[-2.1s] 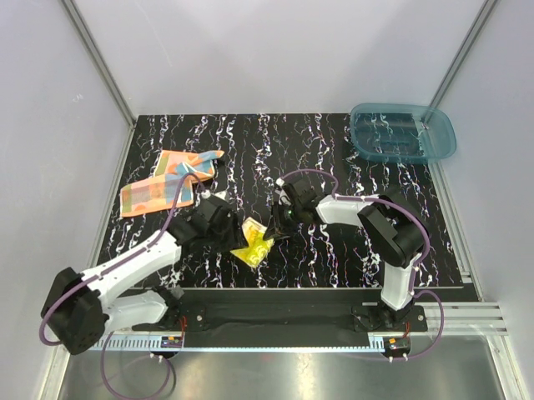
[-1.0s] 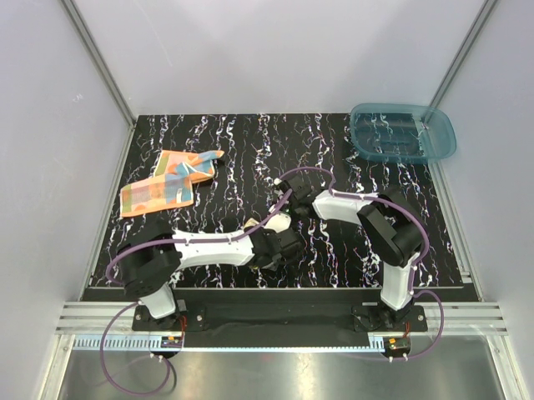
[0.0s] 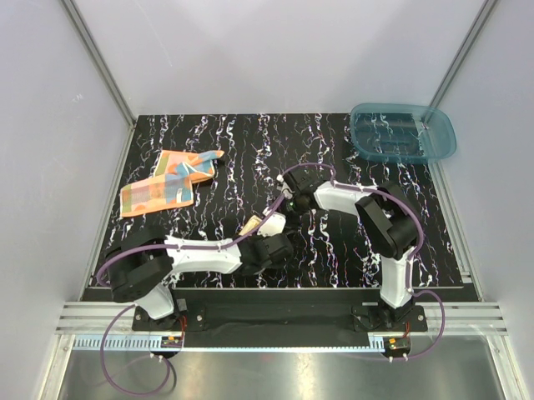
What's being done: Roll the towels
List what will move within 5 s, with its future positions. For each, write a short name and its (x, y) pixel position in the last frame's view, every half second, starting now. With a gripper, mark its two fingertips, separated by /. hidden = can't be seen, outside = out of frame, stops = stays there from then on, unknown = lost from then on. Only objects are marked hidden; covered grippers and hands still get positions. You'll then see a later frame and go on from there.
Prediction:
yellow and white towel: (257, 237) (261, 238) (267, 242) (270, 244) (266, 242) (263, 241) (259, 239) (256, 237) hidden hidden hidden
robot's left gripper: (257, 251)/(264, 254) (262, 249)/(267, 251) (267, 254)/(272, 256) (270, 255)/(274, 255) (263, 251)/(266, 249) (259, 250)/(262, 247) (258, 250)/(261, 248) (245, 240)/(255, 238) (255, 240)/(265, 243) (259, 248)/(268, 251) (258, 244)/(268, 249)
robot's right gripper: (270, 236)/(275, 236) (279, 228)/(293, 231) (294, 224)/(314, 228) (295, 229)/(314, 232) (282, 237)/(297, 243) (267, 235)/(280, 241) (264, 238)/(267, 239) (264, 234)/(268, 235) (267, 234)/(271, 234) stops

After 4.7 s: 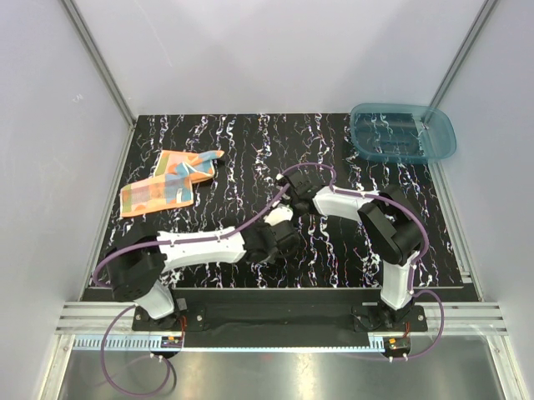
yellow and white towel: hidden (269, 234) hidden (274, 227) (276, 229) (277, 230) (275, 230) (301, 174) (355, 131) (369, 134) (369, 138)
robot's left gripper: (260, 246)/(269, 250) (257, 246)/(267, 251) (261, 244)/(263, 245) (267, 238)/(270, 238) (276, 239)/(279, 239) (276, 240)/(278, 239) (275, 240)/(279, 237) (241, 219)/(255, 217) (213, 227)/(228, 226) stops
robot's right gripper: (268, 235)/(272, 235) (269, 235)/(273, 236) (268, 232)/(275, 232) (279, 217)/(301, 220) (282, 225)/(300, 230) (272, 225)/(286, 230) (273, 229)/(275, 229) (300, 170)/(303, 171) (365, 117)/(369, 117) (370, 137)/(375, 137) (364, 124)/(388, 124)

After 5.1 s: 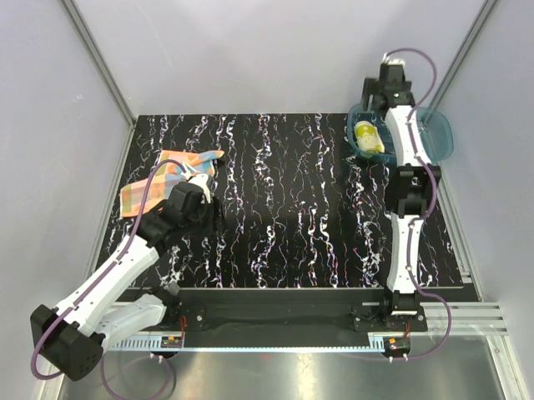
orange polka-dot towel: (169, 182) (169, 182) (169, 182) (169, 182) (169, 182) (169, 182) (174, 182) (215, 194) (252, 208) stops
robot's left gripper: (211, 226)/(227, 226) (205, 225)/(222, 225) (179, 222)/(196, 218) (174, 201)/(191, 199) (180, 205)/(196, 203) (187, 204)/(187, 204) (186, 195)/(186, 195) (271, 189)/(271, 189) (252, 190)/(274, 187) (196, 189)/(219, 186) (181, 203)/(205, 202)
robot's right gripper: (369, 106)/(394, 108) (353, 103)/(381, 109) (305, 189)/(328, 193) (303, 201)/(326, 204) (304, 203)/(327, 205) (306, 205)/(328, 206) (309, 207)/(332, 208) (340, 189)/(369, 194) (326, 196)/(353, 201) (294, 249)/(318, 250) (293, 260)/(299, 260)

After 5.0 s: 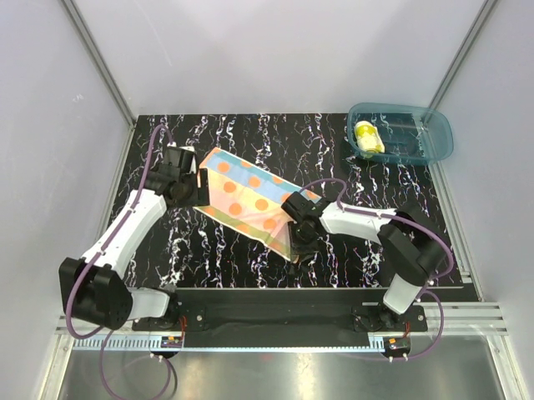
orange polka-dot towel: (253, 204) (257, 202) (273, 202) (273, 202) (273, 202) (273, 202) (272, 207) (272, 210) (272, 210) (271, 211) (269, 214)
robot's left gripper: (181, 203)/(205, 202) (180, 201)/(204, 199) (182, 206)/(205, 203) (188, 226)/(201, 219) (190, 227)/(203, 220) (197, 218)/(199, 218) (196, 227)/(196, 227) (195, 235)/(195, 235) stops
robot's right gripper: (293, 260)/(299, 260) (317, 251)/(317, 251) (342, 225)/(367, 233) (336, 222)/(359, 231) (335, 223)/(357, 230) (335, 223)/(357, 230) (332, 230)/(354, 239) (335, 238)/(352, 248) (344, 233)/(357, 242) (346, 237)/(346, 237) (349, 234)/(349, 234)

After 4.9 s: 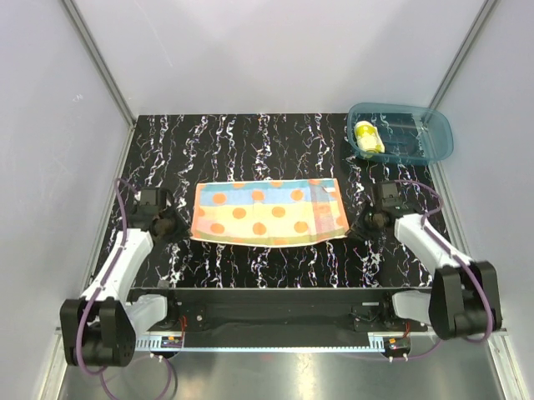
robot's left gripper: (190, 234)/(190, 234) (190, 236)/(190, 236) (189, 214)/(189, 214) (191, 203)/(191, 203) (194, 191)/(194, 191) (191, 190)/(201, 186) (170, 186)/(184, 180) (200, 205)/(213, 200) (200, 217)/(212, 211) (196, 207)/(209, 202) (188, 196)/(203, 192)
robot's right gripper: (348, 234)/(348, 234) (350, 238)/(350, 238) (347, 205)/(347, 205) (345, 198)/(345, 198) (345, 194)/(345, 194) (340, 189)/(352, 196) (347, 170)/(364, 179) (337, 210)/(337, 210) (344, 216)/(347, 217) (350, 199)/(362, 204) (344, 216)/(356, 224)

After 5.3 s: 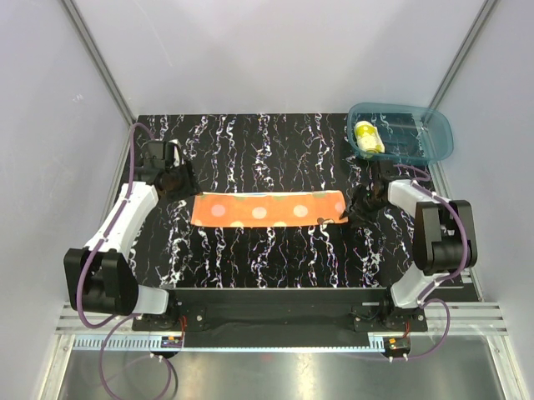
orange polka-dot towel: (270, 209) (270, 209) (282, 210) (297, 211) (292, 211) (283, 211) (278, 212) (273, 212) stops
robot's left gripper: (187, 197)/(201, 192) (185, 197)/(200, 192) (185, 197)/(199, 192) (185, 197)/(199, 193) (185, 197)/(199, 193) (184, 197)/(199, 193) (183, 197)/(198, 193) (183, 197)/(197, 193) (182, 197)/(197, 193) (178, 199)/(193, 195) (215, 203)/(231, 202)
robot's right gripper: (341, 218)/(352, 225) (342, 219)/(347, 223) (354, 222)/(354, 222) (380, 204)/(380, 204) (350, 187)/(350, 187) (308, 190)/(308, 190) (278, 195)/(278, 195) (263, 199)/(263, 199) (250, 211)/(251, 210) (233, 217)/(252, 212) (296, 193)/(314, 195)

